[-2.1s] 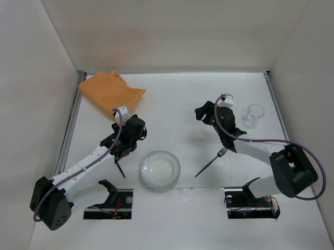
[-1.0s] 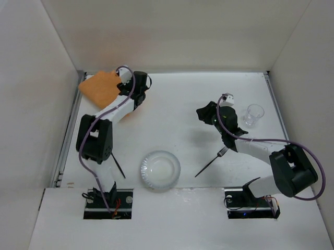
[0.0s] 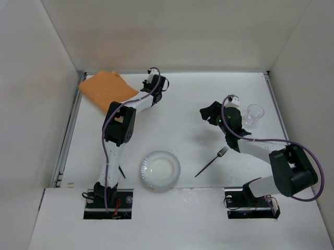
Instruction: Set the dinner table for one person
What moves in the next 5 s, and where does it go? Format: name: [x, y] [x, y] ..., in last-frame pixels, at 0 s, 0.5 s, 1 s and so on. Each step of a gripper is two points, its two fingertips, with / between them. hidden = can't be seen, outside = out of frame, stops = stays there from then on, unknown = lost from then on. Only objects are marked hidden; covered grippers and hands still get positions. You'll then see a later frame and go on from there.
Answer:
orange cloth placemat: [111, 94] [148, 99] [165, 105] [160, 109] [157, 113] [161, 110] [172, 101] [173, 98] [172, 99] [176, 95] [173, 94]
robot's left gripper: [145, 95]/[147, 95] [183, 114]/[185, 115] [138, 118]/[150, 116] [127, 130]/[138, 124] [119, 136]/[130, 129] [130, 138]/[137, 133] [168, 122]/[170, 121] [169, 119]/[171, 117] [170, 123]/[172, 121] [142, 123]/[147, 117] [134, 134]/[139, 127]
robot's right gripper: [201, 109]/[208, 112] [208, 108]/[215, 112] [198, 111]/[207, 116] [192, 113]/[200, 117] [185, 115]/[194, 118] [174, 121]/[185, 123] [184, 117]/[194, 119] [182, 118]/[191, 123] [180, 121]/[181, 122] [181, 98]/[181, 98] [140, 63]/[140, 63]

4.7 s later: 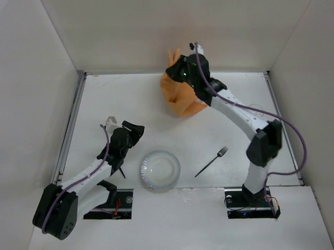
orange cloth placemat: [183, 91] [166, 96] [190, 115] [205, 122] [202, 111] [201, 110] [178, 83] [162, 108] [159, 118] [159, 121] [159, 122]
robot's left gripper: [137, 133]/[143, 126] [130, 133]/[134, 127] [154, 138]/[162, 132] [169, 137]/[181, 135] [168, 119]/[187, 123] [171, 115]/[174, 116] [145, 55]/[148, 55] [138, 127]/[146, 128] [132, 127]/[146, 126] [153, 105]/[169, 104] [118, 152]/[129, 144]
robot's right gripper: [167, 70]/[167, 70] [160, 64]/[160, 64] [206, 79]/[206, 79] [204, 79]/[204, 79] [197, 66]/[197, 66] [195, 71]/[195, 71] [205, 37]/[205, 37] [200, 119]/[200, 119] stops

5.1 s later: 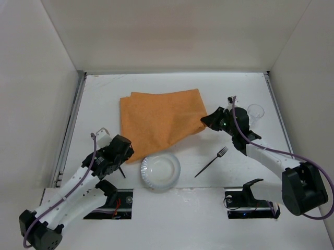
orange cloth placemat: [159, 122] [159, 122] [159, 121] [167, 116] [170, 82] [166, 94] [167, 108] [167, 110] [167, 111] [170, 113] [171, 113]
robot's left gripper: [118, 159]/[129, 150] [122, 164]/[132, 154] [125, 153]/[130, 148] [130, 133]/[132, 132] [123, 59]/[124, 57] [119, 84]/[120, 82] [122, 126]/[125, 121] [133, 131]/[138, 125] [128, 143]/[134, 138] [122, 143]/[128, 136] [123, 146]/[129, 139]
robot's right gripper: [202, 118]/[202, 118] [202, 118]/[202, 118] [203, 119]/[203, 119] [208, 115]/[208, 115] [207, 54]/[207, 54] [209, 81]/[209, 81] [213, 116]/[217, 118] [207, 121]/[211, 123] [210, 132]/[211, 132] [212, 135]/[212, 135] [214, 135]/[214, 135]

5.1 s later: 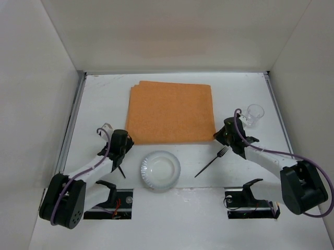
white plate: [160, 170] [160, 170] [160, 170] [160, 170] [159, 170] [161, 159] [168, 132] [171, 119] stops
robot's left gripper: [127, 143]/[130, 139] [130, 143]/[132, 142] [129, 147]/[132, 145] [130, 144]/[136, 140] [131, 137]/[139, 133] [124, 135]/[132, 130] [125, 139]/[133, 134] [126, 141]/[133, 136] [125, 140]/[132, 135] [137, 139]/[143, 136] [169, 144]/[177, 145]
robot's right gripper: [215, 135]/[215, 135] [219, 134]/[219, 134] [223, 135]/[228, 139] [184, 151]/[193, 150] [170, 165]/[176, 164] [170, 163]/[170, 163] [181, 118]/[181, 118] [181, 118]/[182, 119] [181, 117]/[185, 120] [202, 113]/[202, 113] [253, 112]/[260, 118]

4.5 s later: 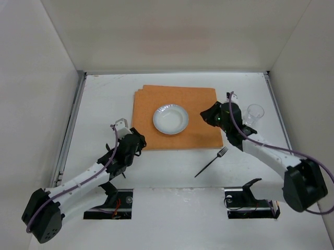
clear plastic cup: [253, 115] [253, 115] [253, 115] [242, 108] [214, 85] [204, 92] [201, 97] stops
robot's left gripper: [137, 139]/[143, 136] [169, 143]/[177, 145] [166, 140]/[175, 141] [165, 137]/[173, 138] [164, 137]/[172, 138] [163, 137]/[171, 137] [163, 139]/[172, 139] [183, 146]/[190, 148] [204, 166]/[210, 172] [205, 164]/[210, 171] [206, 164]/[210, 169]
robot's right gripper: [202, 113]/[202, 113] [253, 112]/[260, 118] [260, 114]/[266, 119] [261, 117]/[261, 117] [225, 81]/[225, 81] [210, 93]/[210, 93] [206, 94]/[211, 96] [233, 89]/[233, 89] [239, 111]/[241, 112] stops

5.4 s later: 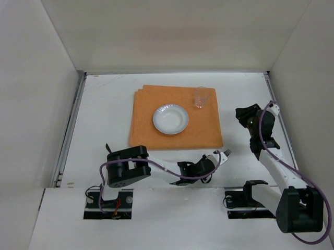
black fork: [214, 162] [203, 145] hidden hidden hidden [147, 119] stops
robot's left gripper: [209, 166]/[210, 168] [200, 154]/[202, 156] [152, 117]/[154, 117] [144, 118]/[146, 118] [146, 123]/[148, 123] [137, 125]/[146, 124] [125, 122]/[135, 118] [96, 119]/[105, 113] [89, 116]/[98, 110] stops
robot's right gripper: [237, 109]/[240, 111] [243, 107]/[246, 111] [240, 108]/[243, 111] [239, 108]/[242, 111] [238, 108]/[241, 111] [235, 108]/[239, 112] [197, 109]/[197, 109] [127, 146]/[129, 145] [118, 160]/[123, 157] [117, 167]/[122, 163] [121, 165]/[123, 164]

